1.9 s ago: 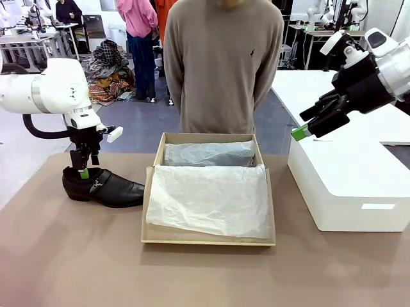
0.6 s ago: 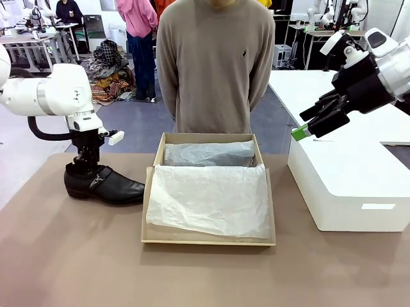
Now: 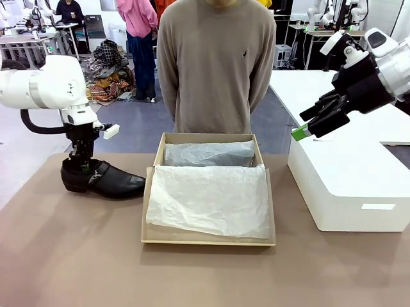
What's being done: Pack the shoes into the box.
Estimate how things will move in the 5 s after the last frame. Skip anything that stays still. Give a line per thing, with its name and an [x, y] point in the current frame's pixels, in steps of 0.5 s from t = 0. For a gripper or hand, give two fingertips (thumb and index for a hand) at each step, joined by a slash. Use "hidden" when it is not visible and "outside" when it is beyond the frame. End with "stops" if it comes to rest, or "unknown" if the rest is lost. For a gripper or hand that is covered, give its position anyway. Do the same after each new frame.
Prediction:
black leather shoe: [102, 180] [88, 163] [82, 157] [80, 151] [87, 145] [99, 132] [106, 141] [111, 139] [124, 137] [146, 134] [149, 134]
robot's left gripper: [88, 174]/[88, 174] [69, 162]/[69, 162] [54, 153]/[54, 153] [56, 156]/[56, 156] [65, 153]/[64, 153] [86, 139]/[85, 139] [93, 144]/[92, 144] [93, 144]/[92, 144] [116, 142]/[115, 142] [152, 138]/[151, 138] [153, 139]/[152, 139]

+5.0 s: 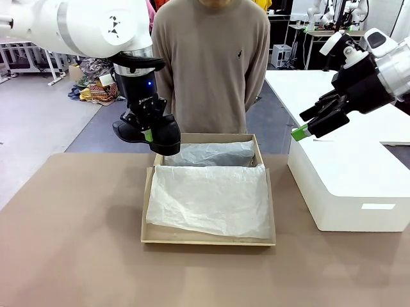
black leather shoe: [149, 134] [157, 137] [185, 133] [194, 135] [193, 134] [209, 135] [216, 139] [215, 145] [214, 149] [214, 154] [214, 157]
robot's left gripper: [153, 139]/[152, 139] [167, 141]/[166, 142] [202, 138]/[201, 139] [213, 140]/[213, 141] [212, 139]/[212, 140] [229, 140]/[229, 141] [241, 143]/[241, 144] [237, 148]/[237, 148] [236, 153]/[236, 154] [235, 157]/[236, 157] [236, 162]/[236, 162]

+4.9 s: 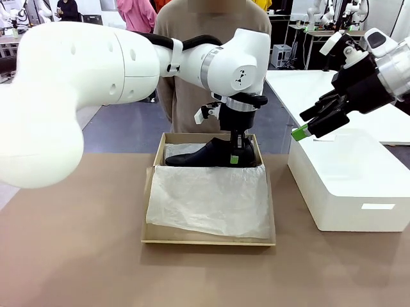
black leather shoe: [214, 157] [215, 159] [214, 174] [214, 174] [214, 174] [214, 174] [214, 174] [214, 174] [214, 174] hidden hidden
white tissue paper: [209, 200] [209, 200] [211, 188] [211, 186] [211, 186] [211, 186] [211, 186] [211, 186] [211, 186] [210, 181] [210, 174]
hand on the right: outside outside outside outside outside outside outside outside [247, 122]/[250, 127] [243, 122]/[245, 127] [238, 123]/[239, 127]
robot's left gripper: [236, 161]/[236, 162] [237, 163]/[237, 164] [237, 156]/[238, 161] [232, 130]/[234, 143] [233, 128]/[236, 144] [233, 127]/[236, 144] [220, 123]/[214, 138] [187, 112]/[160, 120] [179, 114]/[148, 117] [180, 115]/[149, 118] [162, 125]/[133, 118]

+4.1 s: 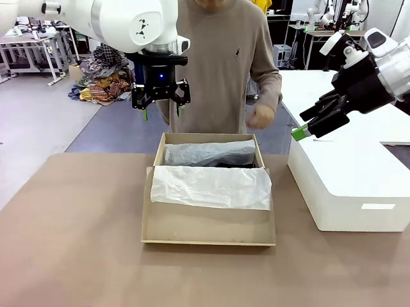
white tissue paper: [211, 186] [210, 179] [210, 173] [209, 166] [209, 160] [208, 153] [208, 146] [208, 150] [209, 154] stops
hand on the left: outside outside outside outside outside outside [166, 140]/[161, 146] [178, 124]/[173, 131] [190, 108]/[185, 116] [197, 98]/[193, 107] outside
hand on the right: [247, 122]/[250, 127] [242, 122]/[244, 127] [237, 123]/[238, 127] [233, 123]/[233, 127] [228, 123]/[227, 127] [223, 123]/[221, 127] [218, 123]/[215, 127] [225, 116]/[226, 124] [231, 109]/[237, 121] [235, 105]/[244, 119] outside
robot's left gripper: [179, 115]/[148, 118] [180, 116]/[149, 118] [155, 126]/[128, 117] [150, 127]/[130, 120] [142, 126]/[136, 124] [140, 126]/[137, 125] [124, 117]/[123, 116] [110, 115]/[110, 114] [112, 117]/[112, 116] [114, 119]/[115, 118] [114, 141]/[115, 140]

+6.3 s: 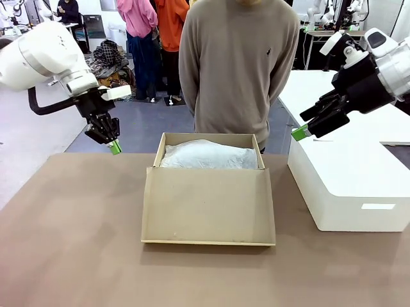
cardboard shoebox lid: [208, 206] [208, 206] [208, 206] [208, 206] [208, 206] [208, 206] [209, 206] [209, 205] [211, 199] [213, 189] [214, 163]
robot's left gripper: [118, 154]/[119, 153] [124, 167]/[125, 166] [133, 178]/[134, 177] [140, 184]/[140, 183] [146, 188]/[147, 187] [150, 194]/[151, 193] [153, 199]/[153, 199] [152, 204]/[153, 203] [153, 204]/[154, 204] [153, 199]/[154, 198] [153, 185]/[154, 184]

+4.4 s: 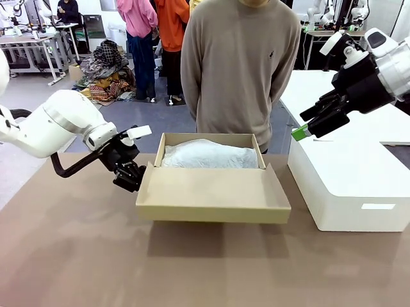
cardboard shoebox lid: [213, 194] [214, 168] [215, 142] [211, 144] [210, 146] [210, 148] stops
robot's left gripper: [153, 200]/[154, 200] [152, 189]/[153, 188] [158, 167]/[159, 167] [160, 147]/[161, 146] [159, 136]/[159, 135] [159, 136]/[159, 135] [159, 136]/[159, 135] [155, 133]/[155, 129] [134, 136]/[134, 125] [120, 148]/[119, 134] [125, 148]/[121, 133]
robot's right gripper: [302, 119]/[294, 136] [302, 119]/[294, 136] [302, 119]/[294, 136] [302, 119]/[294, 136] [302, 119]/[294, 136] [302, 119]/[294, 136] [302, 119]/[294, 136] [296, 108]/[287, 125] [265, 100]/[259, 107] [244, 109]/[244, 109] [241, 111]/[241, 111]

